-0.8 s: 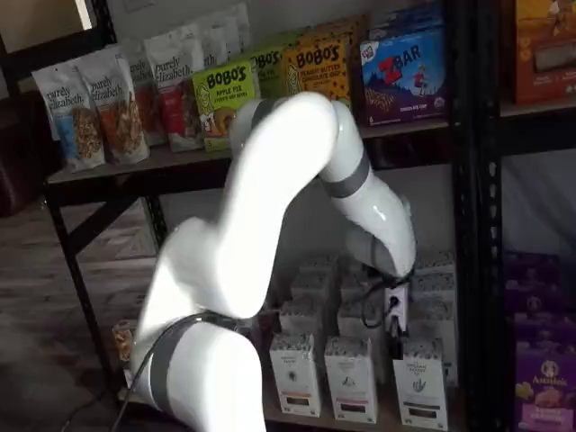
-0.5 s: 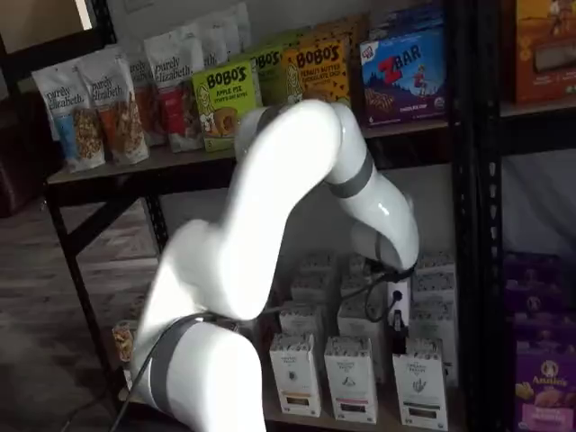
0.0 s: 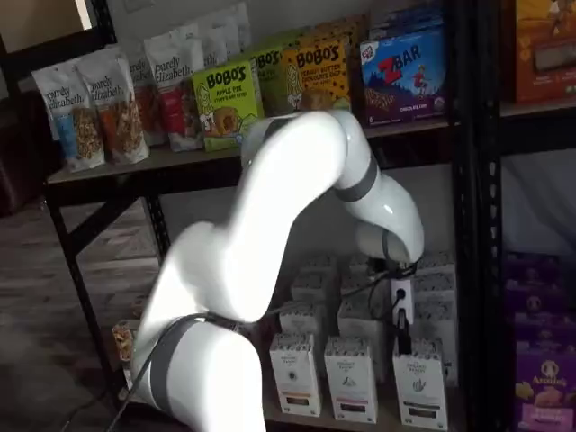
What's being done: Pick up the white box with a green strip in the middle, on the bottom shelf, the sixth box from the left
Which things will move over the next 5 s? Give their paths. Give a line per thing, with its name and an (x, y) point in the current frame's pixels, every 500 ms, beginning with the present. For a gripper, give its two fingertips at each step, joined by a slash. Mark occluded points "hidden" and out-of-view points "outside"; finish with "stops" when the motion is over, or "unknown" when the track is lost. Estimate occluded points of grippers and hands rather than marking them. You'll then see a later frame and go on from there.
white box with green strip: (420, 385) (420, 385) (420, 385) (420, 385) (420, 385) (420, 385) (420, 385) (419, 383) (411, 387) (390, 390) (373, 392)
gripper: (405, 349)/(406, 322) (409, 355)/(410, 327) (409, 359)/(410, 332) (409, 366)/(410, 339) (408, 373)/(409, 346) (409, 371)/(410, 348) (407, 370)/(408, 350) (406, 368)/(406, 350) (397, 370)/(398, 352) (381, 374)/(383, 355) (353, 370)/(356, 350)

